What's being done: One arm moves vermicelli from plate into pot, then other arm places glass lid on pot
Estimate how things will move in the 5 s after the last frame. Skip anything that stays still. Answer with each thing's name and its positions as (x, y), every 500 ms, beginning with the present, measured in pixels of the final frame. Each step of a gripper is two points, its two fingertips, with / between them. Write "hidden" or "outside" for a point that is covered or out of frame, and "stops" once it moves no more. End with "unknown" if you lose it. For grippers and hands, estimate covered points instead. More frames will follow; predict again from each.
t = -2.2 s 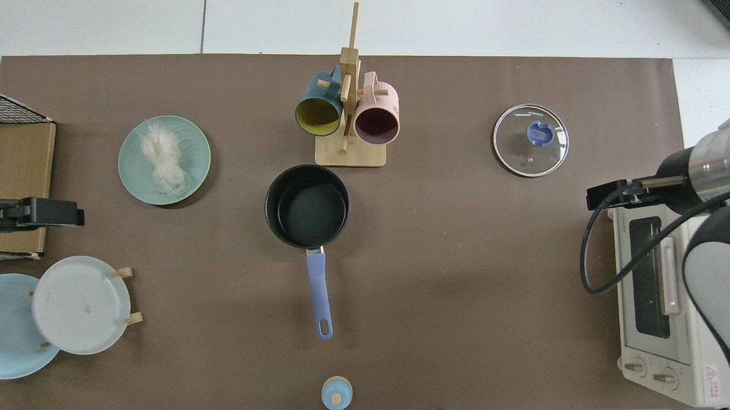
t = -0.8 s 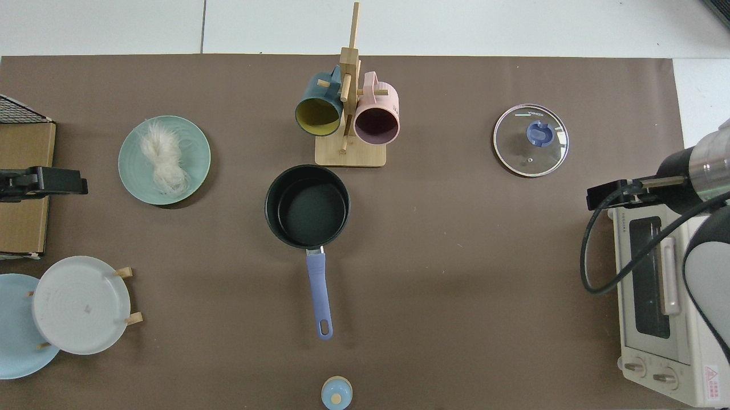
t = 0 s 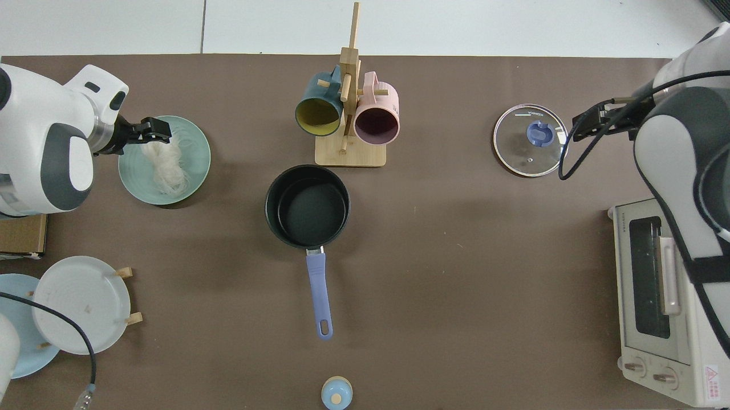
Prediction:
white vermicelli bundle: (164, 158) (164, 158) (165, 160) (165, 163) (206, 179) (287, 209) (311, 219) (308, 210) stops
glass lid with blue knob: (530, 140) (530, 140) (530, 140) (530, 140) (530, 140) (530, 140) (529, 138) (549, 139) (544, 173) (465, 204) (316, 200)
robot's left gripper: (164, 138)/(122, 149) (184, 140)/(145, 151) (186, 151)/(153, 158) (175, 150)/(155, 154) (200, 166)/(180, 170) (303, 192)/(284, 197) (319, 207)/(302, 211) (318, 197)/(292, 205) (237, 180)/(188, 198) (133, 204)/(72, 217) (117, 211)/(56, 221)
robot's right gripper: (634, 137)/(582, 138) (583, 114)/(540, 117) (563, 117)/(523, 120) (558, 126)/(519, 129) (558, 124)/(519, 127) (558, 127)/(519, 130) (550, 128)/(523, 130) (570, 122)/(540, 125) (615, 158)/(579, 162) (499, 212)/(458, 211) (350, 209)/(317, 203)

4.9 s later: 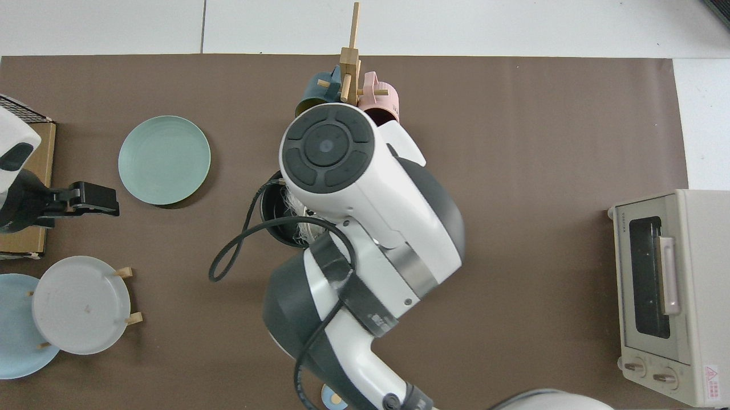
robot's right gripper: (384, 208)/(348, 202) (325, 201)/(294, 196) (322, 198)/(291, 193) (320, 198)/(290, 193) (318, 194)/(288, 189) (320, 195)/(289, 191) (325, 197)/(286, 191) (338, 185)/(289, 176) (494, 182)/(431, 176) (593, 216)/(537, 214) (649, 220)/(592, 218)

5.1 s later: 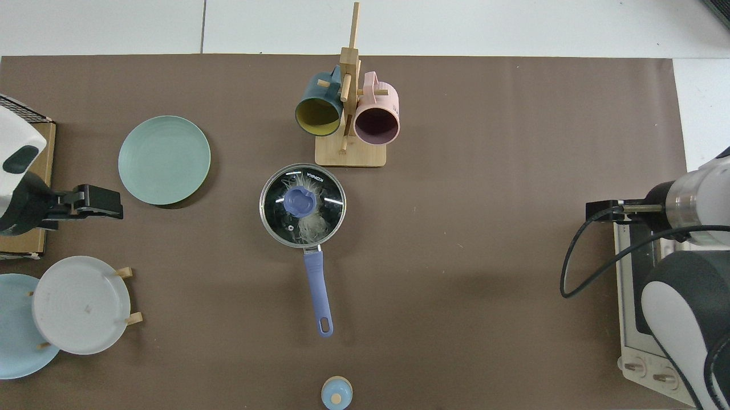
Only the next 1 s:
robot's right gripper: (652, 217)/(595, 215) (668, 205)/(610, 202) (698, 198)/(637, 193)

